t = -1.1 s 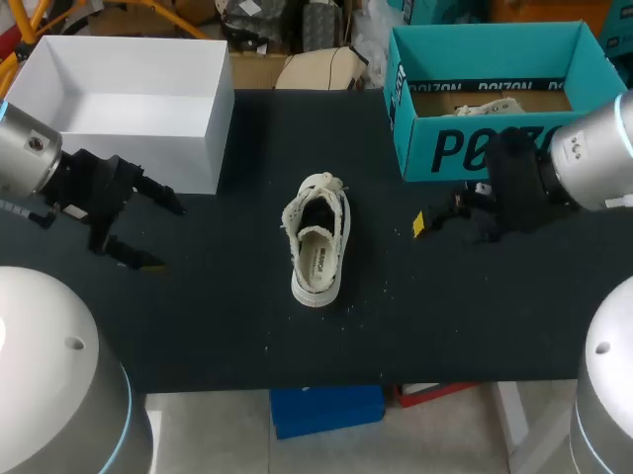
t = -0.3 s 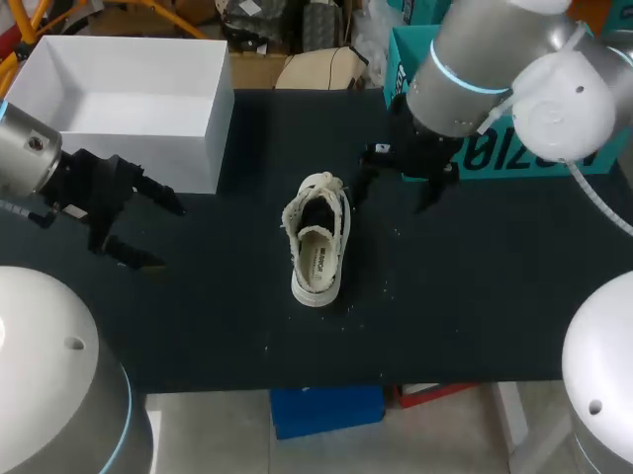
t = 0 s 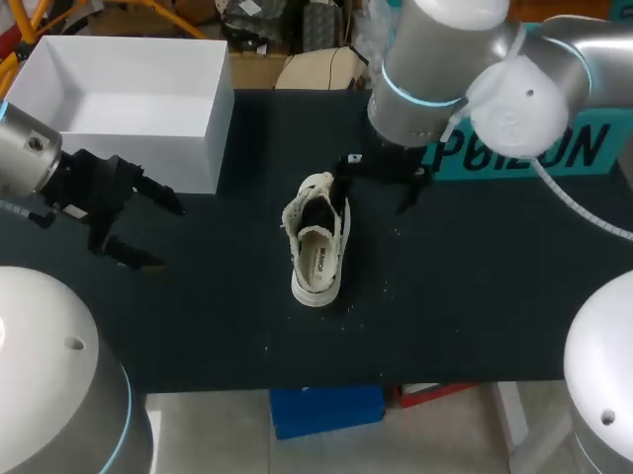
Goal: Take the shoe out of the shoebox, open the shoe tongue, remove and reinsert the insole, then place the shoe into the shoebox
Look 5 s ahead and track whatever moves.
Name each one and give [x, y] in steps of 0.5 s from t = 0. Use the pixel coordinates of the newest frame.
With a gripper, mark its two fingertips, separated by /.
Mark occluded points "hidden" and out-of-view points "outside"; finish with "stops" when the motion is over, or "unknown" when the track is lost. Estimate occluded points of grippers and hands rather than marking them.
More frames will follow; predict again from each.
black and white canvas shoe: [318, 240] [318, 240] [318, 240] [318, 240] [318, 240] [318, 240] [318, 240] [310, 245] [337, 213] [376, 149] [392, 125]
robot's right gripper: [340, 211]/[391, 211] [326, 215]/[377, 212] [324, 217]/[374, 213] [321, 219]/[368, 214] [333, 225]/[356, 223] [330, 233]/[353, 231] [332, 238]/[354, 236] [334, 243]/[335, 243] [353, 212]/[354, 212] [396, 134]/[396, 133] [399, 113]/[399, 112]

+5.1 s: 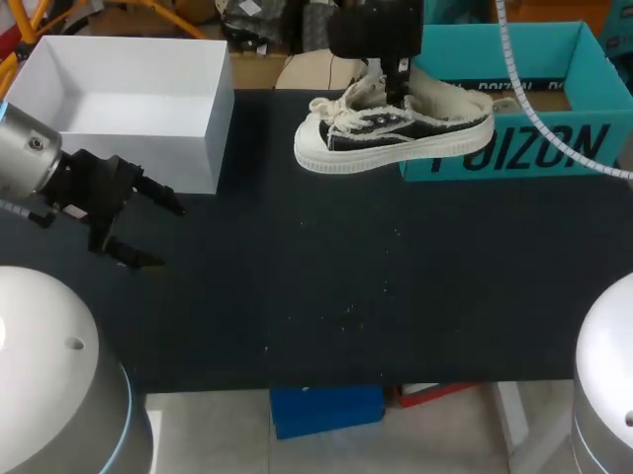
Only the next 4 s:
black and white canvas shoe: [394, 122] [439, 95] [490, 59] [510, 34] [506, 35] [497, 43] [490, 66] [486, 84] [484, 94]
robot's right gripper: [398, 113]/[398, 112] [432, 82]/[432, 81] [494, 42]/[494, 41] [508, 19]/[508, 18] [508, 15]/[508, 15] [495, 34]/[495, 33] [487, 56]/[487, 55] [486, 73]/[486, 72] [486, 86]/[486, 80]

